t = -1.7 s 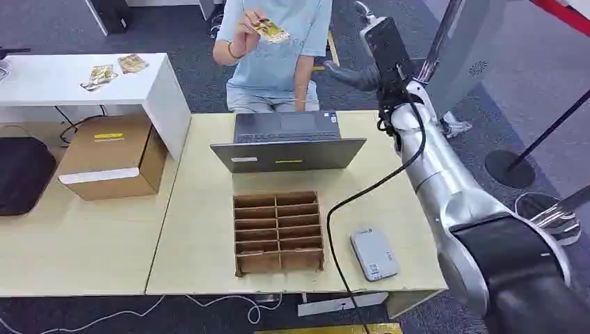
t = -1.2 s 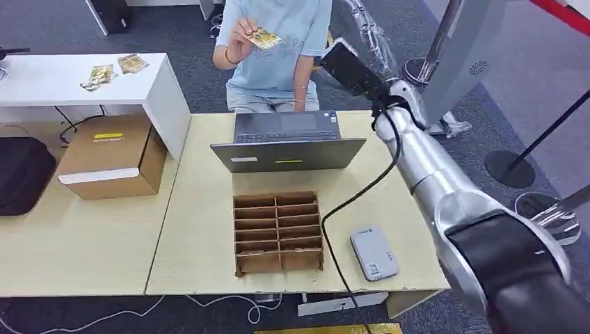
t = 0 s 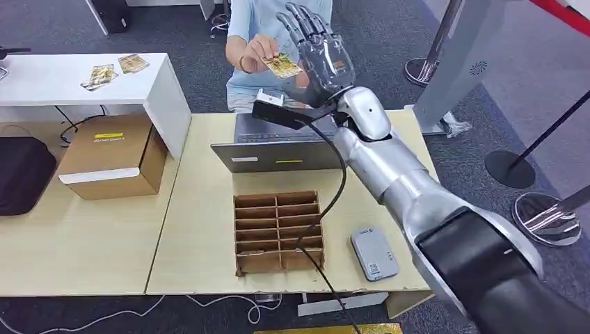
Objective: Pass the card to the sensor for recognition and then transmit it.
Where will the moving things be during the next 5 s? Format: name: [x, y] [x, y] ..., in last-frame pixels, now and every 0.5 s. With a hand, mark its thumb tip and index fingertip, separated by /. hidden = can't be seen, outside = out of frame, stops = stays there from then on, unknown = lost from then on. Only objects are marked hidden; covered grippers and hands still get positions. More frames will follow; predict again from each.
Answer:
gold printed card: [282, 65] [285, 57] [287, 46] [300, 46] [322, 35] [354, 26] [413, 52] [463, 91] [451, 156] [438, 215] [418, 225]
five-fingered robot hand: [284, 88]/[278, 15] [290, 71]/[285, 14] [297, 51]/[293, 25] [304, 44]/[302, 34] [326, 32]/[326, 21] [370, 17]/[375, 8] [431, 42]/[438, 33] [480, 83]/[487, 74] [468, 150]/[474, 141] [454, 208]/[459, 199] [433, 218]/[437, 209]
human hand on the left: [269, 64]/[272, 54] [273, 59]/[276, 49] [277, 50]/[280, 42] [283, 56]/[288, 46] [269, 86]/[270, 90] [262, 106]/[258, 113] [261, 110]/[257, 117] stops

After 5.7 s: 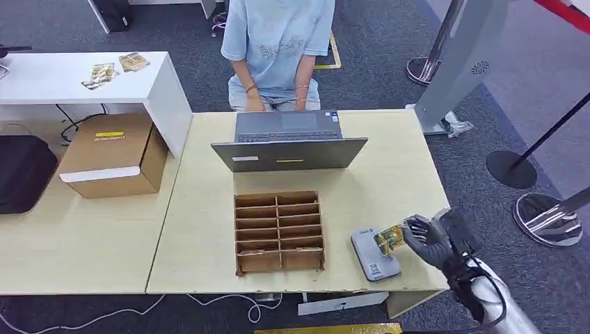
gold printed card: [393, 238] [387, 252] [388, 248] [390, 222] [381, 155] [345, 84] [311, 26] [288, 45] [271, 60] [268, 56] [266, 54]
five-fingered robot hand: [405, 231]/[408, 221] [399, 244]/[402, 235] [401, 241]/[405, 233] [405, 216]/[409, 208] [398, 149]/[399, 141] [361, 82]/[359, 71] [325, 27]/[319, 14] [294, 50]/[286, 37] [271, 67]/[261, 53] [273, 73]/[252, 29] [290, 75]/[270, 10]
human hand on the left: [264, 111]/[259, 117] [264, 111]/[259, 117] [263, 111]/[259, 117] [262, 111]/[258, 117] [264, 102]/[261, 110] [270, 77]/[271, 88] [275, 55]/[279, 69] [270, 58]/[276, 71] [265, 63]/[272, 75] [263, 58]/[273, 68] [261, 55]/[272, 63]

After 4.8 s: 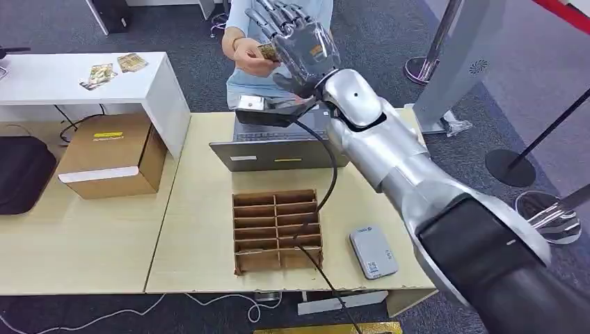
gold printed card: [267, 53] [263, 57] [259, 62] [257, 67] [256, 72] [256, 74] [256, 72] [254, 71] [255, 69] [269, 70] [282, 72]
five-fingered robot hand: [275, 77]/[247, 11] [319, 71]/[317, 8] [364, 64]/[387, 5] [412, 121]/[447, 59] [439, 217]/[473, 152] [406, 241]/[440, 185] [357, 243]/[387, 192] [341, 257]/[367, 203] [339, 266]/[366, 215] [341, 270]/[362, 218] [342, 275]/[358, 220]
human hand on the left: [263, 54]/[275, 62] [259, 57]/[267, 64] [255, 60]/[260, 66] [253, 64]/[255, 70] [251, 69]/[252, 76] [251, 70]/[250, 77] [251, 67]/[251, 75] [249, 66]/[249, 74] [250, 65]/[249, 72] [262, 65]/[262, 72] [275, 66]/[274, 72]

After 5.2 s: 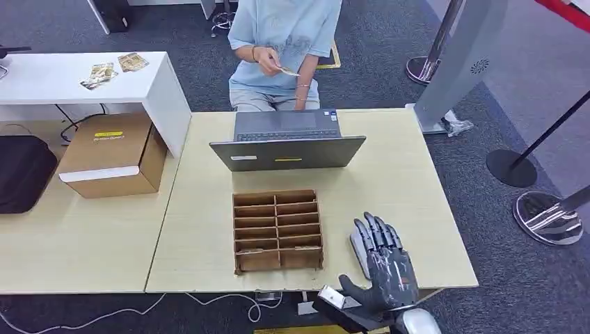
gold printed card: [288, 72] [246, 55] [177, 30] [126, 34] [117, 66] stops
five-fingered robot hand: [342, 277]/[357, 221] [331, 281]/[330, 226] [326, 278]/[321, 224] [325, 275]/[320, 222] [327, 274]/[322, 221] [327, 273]/[322, 221] [325, 274]/[320, 222] [320, 276]/[315, 224] [318, 276]/[313, 225] stops
human hand on the left: [280, 66]/[278, 72] [245, 50]/[242, 56] [183, 29]/[179, 28] [135, 24]/[130, 21] [179, 61]/[172, 64] [284, 109]/[279, 114] [276, 110]/[272, 117] [279, 108]/[277, 115] [290, 104]/[289, 112] [303, 100]/[306, 108] [302, 97]/[307, 104]
human hand on the right: [295, 114]/[299, 121] [296, 114]/[299, 120] [296, 112]/[300, 119] [299, 110]/[305, 116] [299, 109]/[305, 114] [290, 110]/[292, 116] [289, 110]/[292, 117] [286, 108]/[289, 116] [292, 105]/[296, 113] [304, 100]/[310, 107] [303, 96]/[309, 103]

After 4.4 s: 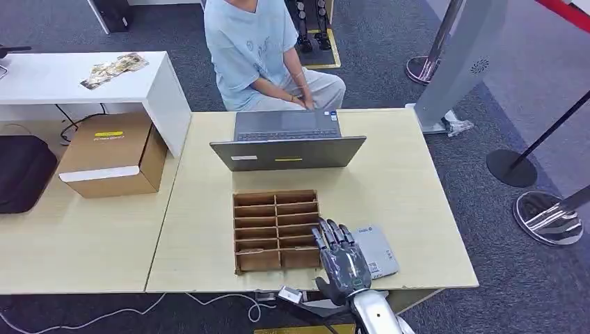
gold printed card: [307, 252] [307, 252] [307, 252] [307, 252] [307, 252] [306, 250] [305, 248] [302, 245] [299, 242] stops
five-fingered robot hand: [317, 279]/[313, 230] [317, 279]/[313, 230] [317, 278]/[313, 229] [316, 278]/[313, 228] [313, 275]/[308, 225] [310, 264]/[307, 229] [307, 253]/[306, 233] [304, 248]/[303, 234] [302, 245]/[299, 233] stops
human hand on the left: [302, 102]/[306, 109] [303, 96]/[308, 102] [299, 102]/[302, 109] [293, 107]/[294, 113] [286, 108]/[285, 114] [282, 108]/[280, 114] [277, 108]/[276, 114] stops
human hand on the right: [304, 102]/[310, 109] [303, 94]/[310, 102] [301, 102]/[305, 108] [298, 107]/[301, 113] [292, 109]/[294, 115] [286, 108]/[288, 115] [281, 107]/[282, 114] stops

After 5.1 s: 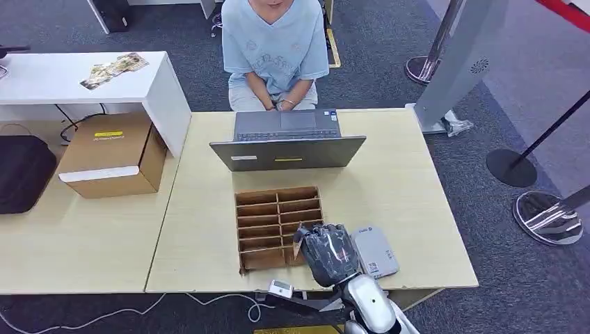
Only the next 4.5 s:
gold printed card: [300, 240] [302, 231] [305, 223] [304, 223] [305, 224] [305, 224] [301, 203] [296, 176] [289, 148] [271, 113]
five-fingered robot hand: [302, 244]/[298, 235] [309, 234]/[301, 227] [313, 232]/[305, 224] [314, 236]/[309, 223] [318, 237]/[313, 222] [321, 238]/[318, 222] [318, 216]/[314, 200] [313, 189]/[309, 173] [305, 159]/[301, 144] [288, 122]/[282, 107]

